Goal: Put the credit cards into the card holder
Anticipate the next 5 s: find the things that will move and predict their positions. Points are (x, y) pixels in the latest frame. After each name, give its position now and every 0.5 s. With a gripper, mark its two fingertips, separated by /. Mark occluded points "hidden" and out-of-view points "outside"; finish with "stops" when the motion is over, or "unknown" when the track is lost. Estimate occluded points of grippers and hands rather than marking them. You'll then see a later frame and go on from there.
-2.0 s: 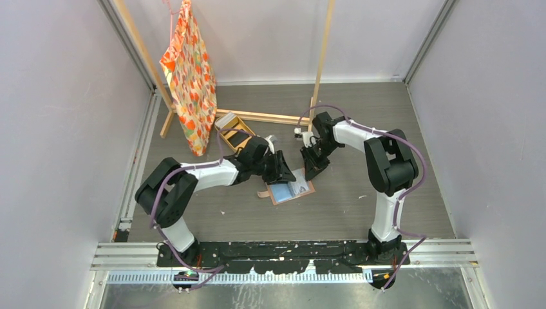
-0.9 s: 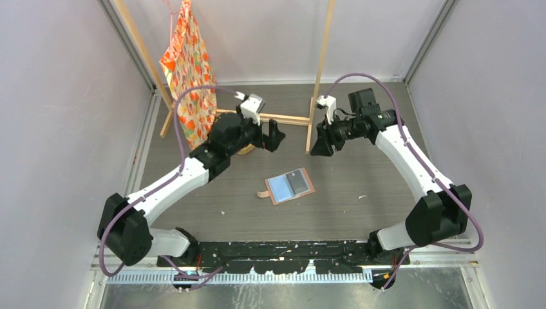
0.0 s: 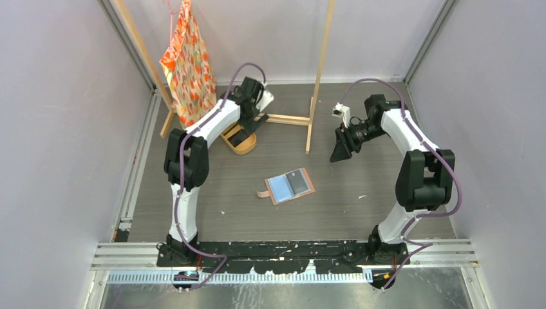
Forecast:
robot's left gripper: (233, 115)/(249, 131) (224, 110)/(239, 124) (222, 110)/(235, 124) (223, 117)/(232, 127) (223, 117)/(231, 126) (222, 116)/(231, 125) (222, 115)/(230, 123) (224, 117)/(230, 122) stops

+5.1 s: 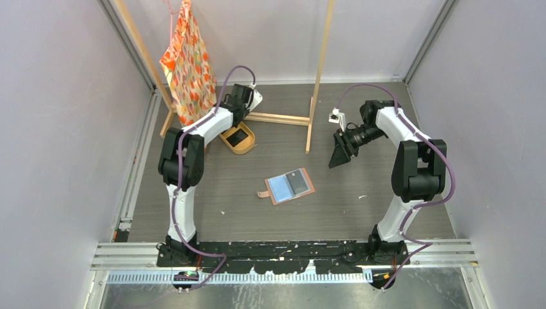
orange card with black stripe: hidden hidden hidden hidden hidden hidden (271, 144) (278, 168) (279, 177) (280, 183) (281, 184)
robot's left gripper: (227, 117)/(230, 120) (230, 120)/(231, 120) (232, 120)/(232, 121) (233, 119)/(233, 120) (234, 119)/(234, 119) (238, 111)/(238, 112) (261, 123)/(261, 123) (276, 167)/(276, 167) (274, 181)/(275, 180) stops
robot's right gripper: (329, 166)/(332, 163) (329, 166)/(331, 162) (330, 166)/(331, 163) (330, 166)/(331, 163) (330, 166)/(331, 163) (330, 166)/(332, 163) (327, 162)/(329, 158) (317, 161)/(319, 156) (306, 164)/(309, 164) (306, 174)/(309, 174) (306, 182)/(309, 181)

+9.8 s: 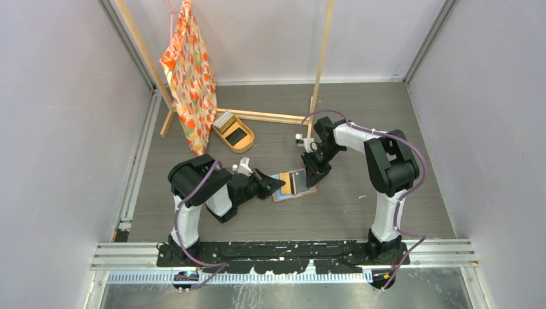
orange card with black stripe: (288, 184) (288, 182) (292, 182) (293, 182) (293, 182) (294, 182) (295, 182) stops
robot's left gripper: (284, 182)/(285, 182) (286, 181)/(286, 181) (289, 181)/(289, 181) (291, 183)/(293, 181) (287, 185)/(292, 182) (286, 186)/(290, 184) (290, 186)/(292, 186) (293, 186)/(295, 185) (290, 186)/(295, 185) (288, 181)/(290, 181) (287, 179)/(288, 179)

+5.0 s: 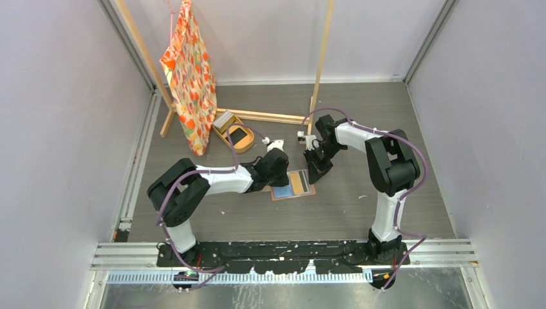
robot's left gripper: (287, 180)/(288, 180) (291, 179)/(292, 179) (290, 178)/(292, 178) (267, 145)/(285, 155) (235, 111)/(255, 129) (230, 94)/(247, 110) (225, 106)/(237, 121) (223, 110)/(233, 123) (223, 112)/(231, 122) stops
robot's right gripper: (310, 183)/(311, 183) (310, 183)/(311, 183) (313, 180)/(314, 180) (338, 151)/(341, 148) (331, 153)/(341, 136) (342, 156)/(352, 144) (342, 159)/(351, 149) stops

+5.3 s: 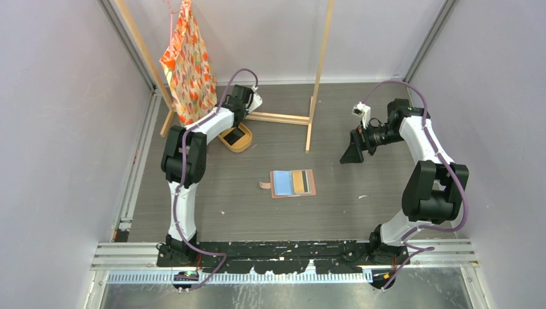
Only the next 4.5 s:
robot's left gripper: (224, 115)/(228, 120) (219, 110)/(229, 122) (219, 112)/(228, 122) (219, 112)/(225, 118) (221, 113)/(231, 123) (231, 113)/(254, 124) (244, 139)/(260, 146) (240, 141)/(255, 150) (243, 146)/(253, 152) (249, 151)/(258, 156)
robot's right gripper: (341, 161)/(349, 151) (341, 161)/(349, 151) (341, 161)/(349, 151) (341, 161)/(349, 151) (341, 162)/(348, 152) (336, 164)/(345, 153) (330, 166)/(340, 154) stops

